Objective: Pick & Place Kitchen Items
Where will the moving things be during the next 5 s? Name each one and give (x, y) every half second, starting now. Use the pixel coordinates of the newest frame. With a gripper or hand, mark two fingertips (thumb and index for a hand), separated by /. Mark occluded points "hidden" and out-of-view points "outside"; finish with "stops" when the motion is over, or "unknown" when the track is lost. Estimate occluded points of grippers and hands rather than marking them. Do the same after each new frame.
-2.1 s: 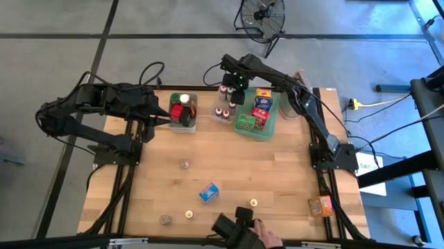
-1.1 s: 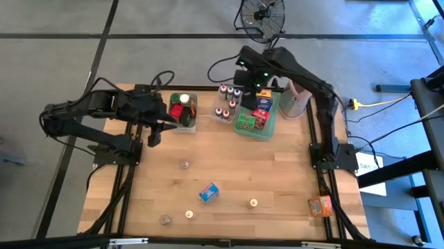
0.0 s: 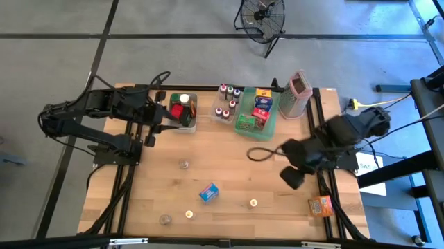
robot's left gripper: (181, 123)/(179, 128) (188, 121)/(187, 127) (204, 135)/(202, 140) (207, 134)/(205, 139) (207, 134)/(205, 139) (207, 136)/(205, 141) (206, 138)/(204, 143) (206, 138)/(204, 143) (206, 138)/(204, 143) (206, 138)/(204, 143) (205, 142)/(203, 147)
robot's right gripper: (287, 184)/(296, 176) (309, 199)/(320, 189) (325, 200)/(337, 191) (326, 200)/(341, 191) (319, 203)/(336, 194) (313, 206)/(330, 198) (313, 208)/(329, 201) (315, 205)/(332, 197) (315, 204)/(332, 196) (312, 207)/(328, 199) (315, 206)/(326, 201)

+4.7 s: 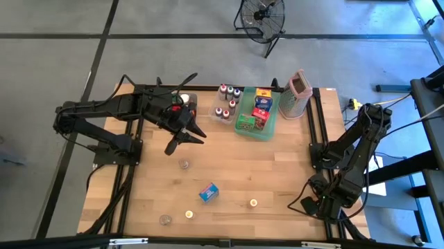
orange box: hidden hidden (315, 193) (297, 169) hidden hidden (271, 120) (271, 118) (266, 118) (265, 115) (266, 112)
robot's left gripper: (206, 138)/(204, 143) (205, 144)/(202, 149) (204, 144)/(201, 149) (200, 145)/(197, 150) (182, 144)/(180, 149) (169, 142)/(166, 147) (171, 136)/(169, 141) stops
robot's right gripper: (312, 207)/(327, 199) (318, 206)/(326, 202) (316, 202)/(319, 200) (293, 170)/(296, 166) (275, 141)/(277, 137) (268, 128)/(269, 124) (267, 120)/(269, 117) (268, 119)/(269, 115) (264, 120)/(265, 116) (264, 115)/(265, 111) (265, 112)/(265, 109)

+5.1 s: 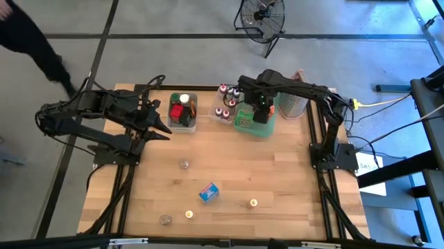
hand on the left: (11, 10)/(7, 17) (6, 84)/(2, 90) outside outside outside (37, 76)/(32, 80) (110, 40)/(105, 46) (179, 35)/(176, 42) outside outside outside
robot's right gripper: (264, 111)/(265, 107) (260, 109)/(261, 105) (258, 111)/(259, 107) (257, 112)/(258, 108) (257, 114)/(258, 108) (260, 115)/(262, 107) (260, 114)/(262, 107) (260, 115)/(262, 108) (260, 115)/(263, 106) (258, 110)/(261, 101) (253, 103)/(257, 93)

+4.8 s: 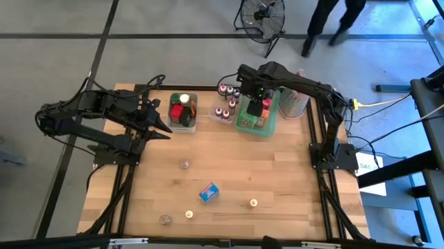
robot's left gripper: (172, 133)/(170, 138) (172, 133)/(170, 138) (166, 136)/(165, 141) (167, 127)/(166, 133) (167, 117)/(167, 131) (169, 138)/(168, 150) (182, 152)/(179, 164) (183, 155)/(180, 166) (185, 158)/(182, 169) stops
robot's right gripper: (255, 106)/(259, 97) (249, 100)/(253, 90) (242, 107)/(245, 96) (232, 129)/(235, 117) (235, 151)/(237, 138) (239, 158)/(241, 144) (244, 163)/(245, 149) stops

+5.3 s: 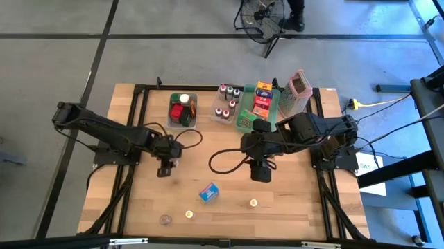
small clear shaker jar: (175, 161) (173, 142) hidden hidden hidden hidden (178, 125) stops
robot's left gripper: (176, 159)/(175, 166) (173, 131)/(176, 138) (171, 117)/(177, 120) (171, 118)/(177, 121) (171, 122)/(178, 124) (172, 122)/(180, 124) (179, 112)/(186, 118) (183, 121)/(184, 130) (183, 138)/(181, 148) (189, 146)/(185, 159) (191, 166)/(184, 180)
robot's right gripper: (245, 162)/(246, 148) (245, 160)/(246, 146) (246, 161)/(247, 147) (246, 161)/(247, 147) (247, 161)/(248, 147) (247, 161)/(248, 147) (246, 161)/(247, 147) (246, 161)/(247, 146) (244, 161)/(245, 147) (245, 166)/(245, 152) (248, 178)/(248, 163)

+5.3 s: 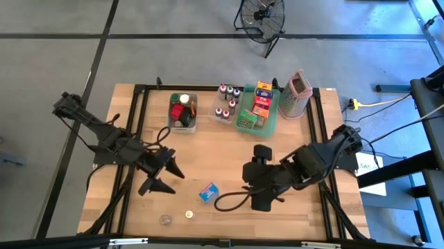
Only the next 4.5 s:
robot's left gripper: (184, 178)/(176, 193) (174, 190)/(165, 207) (180, 200)/(175, 217) (189, 208)/(185, 226) (191, 203)/(188, 220) (192, 205)/(189, 222) (193, 205)/(189, 222) (193, 205)/(190, 218) (194, 208)/(192, 217) (191, 206)/(189, 213)
robot's right gripper: (243, 186)/(244, 171) (227, 203)/(228, 187) (220, 233)/(218, 214) (225, 245)/(222, 225) (224, 245)/(221, 226) (223, 244)/(220, 225) (222, 244)/(219, 225) (221, 241)/(219, 222) stops

